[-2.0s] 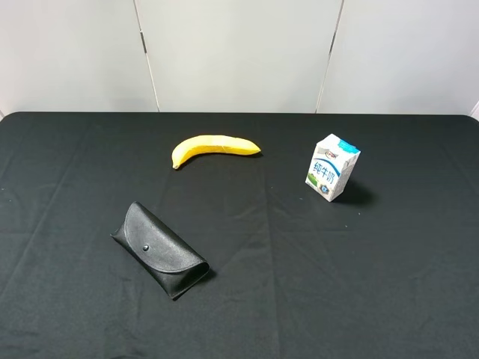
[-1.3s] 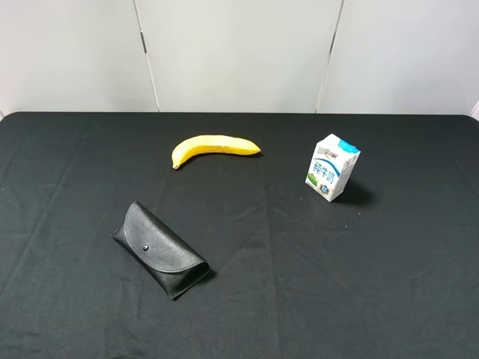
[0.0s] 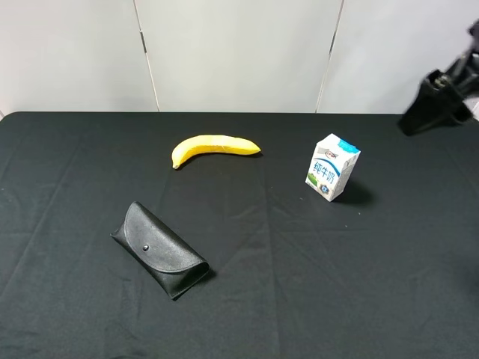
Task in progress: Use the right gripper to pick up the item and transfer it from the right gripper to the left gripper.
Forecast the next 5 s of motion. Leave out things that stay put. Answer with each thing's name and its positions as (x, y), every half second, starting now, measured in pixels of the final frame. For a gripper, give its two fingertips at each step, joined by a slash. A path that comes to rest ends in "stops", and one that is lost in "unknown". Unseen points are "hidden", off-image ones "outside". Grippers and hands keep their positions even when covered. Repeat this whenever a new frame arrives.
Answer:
white and blue milk carton: (332, 168) (332, 168) (332, 168) (332, 168) (332, 168) (332, 168) (332, 168) (332, 168) (334, 168) (339, 158) (346, 141)
right gripper: (403, 130)/(416, 120) (358, 147)/(374, 133) (343, 154)/(362, 139) (337, 161)/(358, 144) (330, 158)/(351, 142) (321, 163)/(344, 146) (317, 174)/(342, 156) (316, 176)/(341, 158) (322, 171)/(338, 159) (328, 159)/(339, 152) (334, 143)/(345, 135)

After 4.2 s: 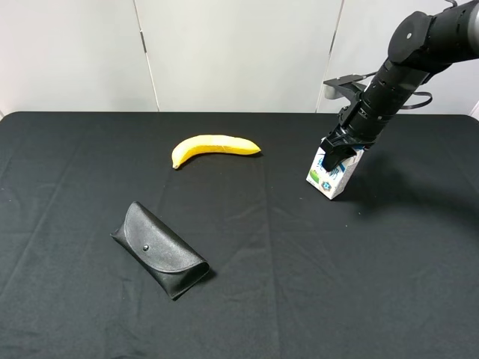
white and blue milk carton: (335, 168) (342, 150) (349, 132) (354, 118) (357, 108) (352, 105) (339, 103) (323, 101) (302, 114) (283, 125) (276, 113)
right gripper: (326, 168)/(336, 160) (331, 151)/(342, 144) (337, 134)/(348, 127) (341, 120)/(353, 115) (344, 110)/(356, 106) (341, 108)/(353, 104) (332, 106)/(340, 103) (317, 106)/(325, 103) (298, 121)/(305, 116) (279, 134)/(286, 128) (269, 118)/(278, 113)

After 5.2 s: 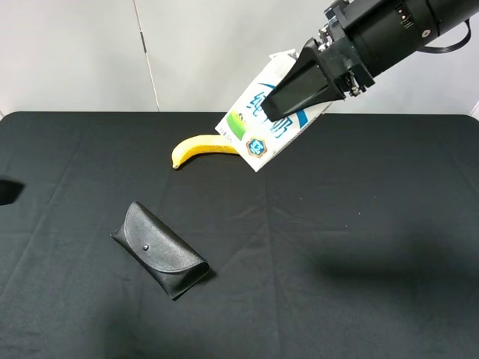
white and blue milk carton: (274, 110) (273, 108) (271, 105) (268, 98) (266, 94) (264, 92) (264, 91) (263, 91) (263, 92) (264, 97) (264, 99)
right gripper: (266, 114)/(275, 110) (265, 111)/(274, 107) (264, 108)/(273, 105) (259, 98)/(270, 100) (256, 93)/(268, 97) (254, 89)/(266, 95) (252, 88)/(265, 94) (251, 86)/(265, 94) (243, 80)/(283, 96) (242, 84)/(283, 100) (253, 76)/(292, 94)
left gripper: (19, 193)/(0, 135) (105, 168)/(58, 108) (171, 172)/(131, 105) (216, 166)/(175, 100) (248, 165)/(207, 98) (272, 165)/(231, 97) (286, 146)/(244, 80) (278, 138)/(245, 84) (276, 141)/(243, 86) (274, 146)/(242, 90) (272, 148)/(241, 91)

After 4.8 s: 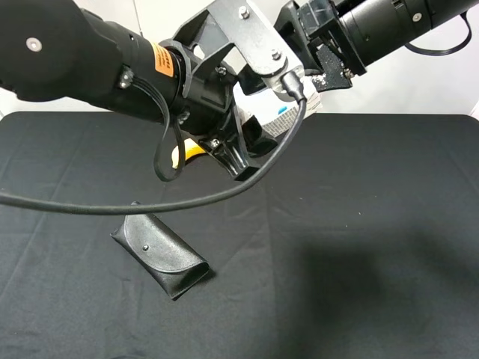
white and blue milk carton: (264, 99) (264, 99) (264, 99) (264, 99) (264, 99) (262, 103) (252, 124) (239, 145) (224, 165) (196, 153) (162, 126)
right gripper: (242, 87)/(284, 102) (265, 65)/(302, 85) (295, 45)/(330, 66) (373, 24)/(406, 45) (448, 9)/(478, 31) outside outside outside outside outside outside
left gripper: (272, 148)/(241, 91) (272, 148)/(241, 91) (272, 147)/(241, 91) (272, 147)/(241, 91) (272, 147)/(241, 91) (270, 152)/(240, 95) (258, 170)/(232, 113) (244, 189)/(222, 132) (228, 210)/(209, 152) (200, 196)/(178, 146) (167, 164)/(139, 126)

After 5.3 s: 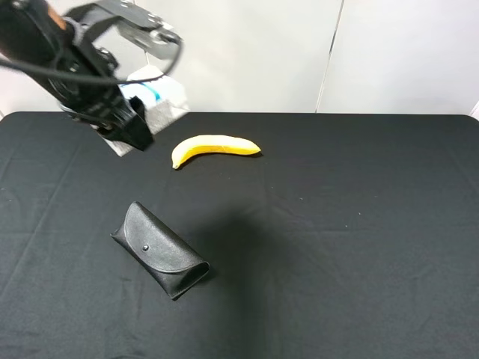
white and blue milk carton: (143, 111) (65, 97) (53, 117) (68, 148) (73, 160) (77, 171) (81, 180) stops
left gripper: (148, 146)/(117, 115) (84, 126)/(48, 108) (76, 140)/(38, 126) (88, 169)/(54, 157) (91, 179)/(59, 168) (94, 186)/(61, 176) (102, 186)/(54, 179) (89, 152)/(32, 147) (40, 98)/(8, 93) outside outside

